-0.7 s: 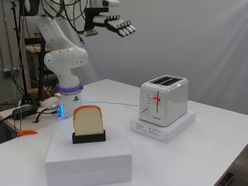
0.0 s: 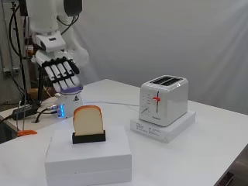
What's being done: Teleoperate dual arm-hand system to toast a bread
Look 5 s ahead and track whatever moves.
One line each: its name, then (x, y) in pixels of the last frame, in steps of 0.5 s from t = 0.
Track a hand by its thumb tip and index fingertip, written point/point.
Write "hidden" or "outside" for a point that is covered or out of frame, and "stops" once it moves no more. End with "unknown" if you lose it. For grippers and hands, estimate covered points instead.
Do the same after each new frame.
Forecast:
slice of bread: (88, 123) (88, 123) (89, 121) (100, 111) (169, 65) (174, 76) (172, 81) (169, 87) (170, 84) (170, 88) (170, 93)
red toaster lever: (156, 99) (156, 99) (156, 99) (156, 99) (156, 99) (156, 99) (156, 99) (156, 99) (156, 100) (156, 104) (156, 110)
five-fingered robot hand: (77, 72)/(78, 84) (83, 93)/(86, 107) (88, 106)/(92, 118) (99, 103)/(102, 106) (161, 59)/(170, 63) (170, 69)/(180, 71) (174, 68)/(190, 67) (164, 83)/(179, 84) (152, 108)/(167, 113) (154, 116)/(169, 123) (152, 125)/(166, 134)

